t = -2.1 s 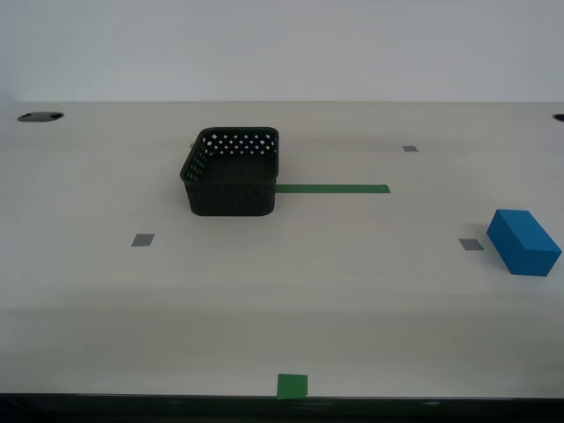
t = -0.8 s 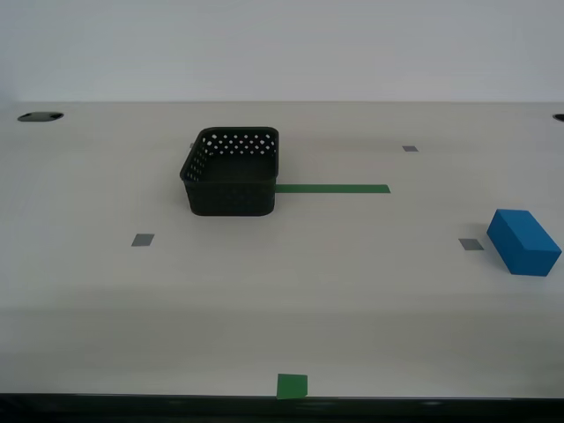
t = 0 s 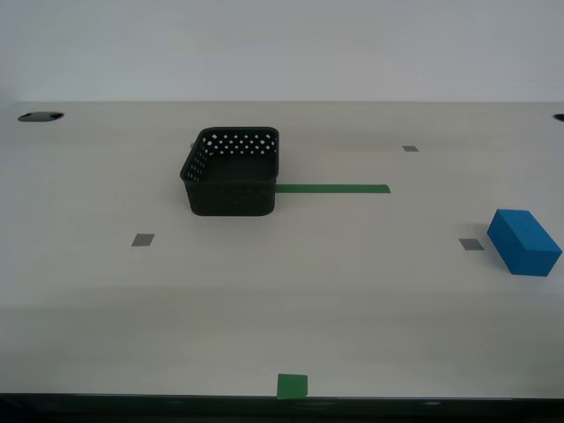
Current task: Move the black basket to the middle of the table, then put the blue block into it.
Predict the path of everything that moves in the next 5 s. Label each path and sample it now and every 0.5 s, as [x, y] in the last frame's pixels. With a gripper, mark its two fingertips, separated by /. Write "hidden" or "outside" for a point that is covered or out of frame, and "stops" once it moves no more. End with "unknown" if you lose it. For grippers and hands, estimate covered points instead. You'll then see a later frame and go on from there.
black perforated basket: [231, 172] [231, 172] [231, 172] [232, 173] [236, 177] [294, 168] [305, 175] [303, 186] stops
left gripper: outside [153, 79]/[159, 78] [172, 134]/[184, 132] [187, 167]/[210, 161] [199, 164]/[209, 163] [255, 151]/[262, 150] [259, 113]/[267, 112] [249, 69]/[259, 70] [207, 56]/[213, 55] [191, 51]/[195, 50] [191, 52]/[195, 51]
right gripper: outside outside outside outside outside outside outside outside [520, 205]/[562, 210] [514, 216]/[557, 219] [503, 232]/[546, 235]

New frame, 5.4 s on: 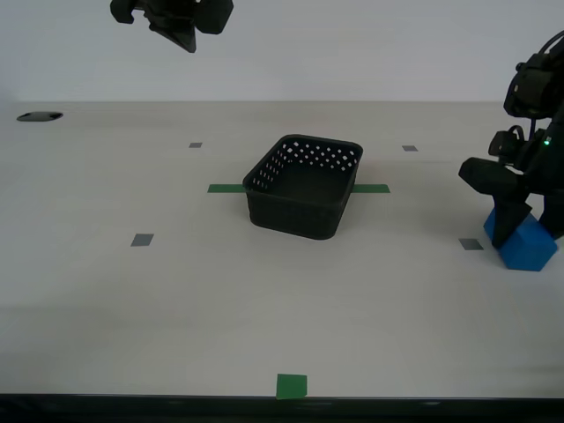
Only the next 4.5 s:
blue block: [520, 238] [387, 85] [308, 125] [311, 164] [316, 167] stops
right gripper: [495, 246]/[538, 248] [363, 90]/[401, 99] [288, 132]/[323, 137] [284, 132]/[320, 144] [300, 145]/[338, 150] [319, 145]/[361, 145] stops

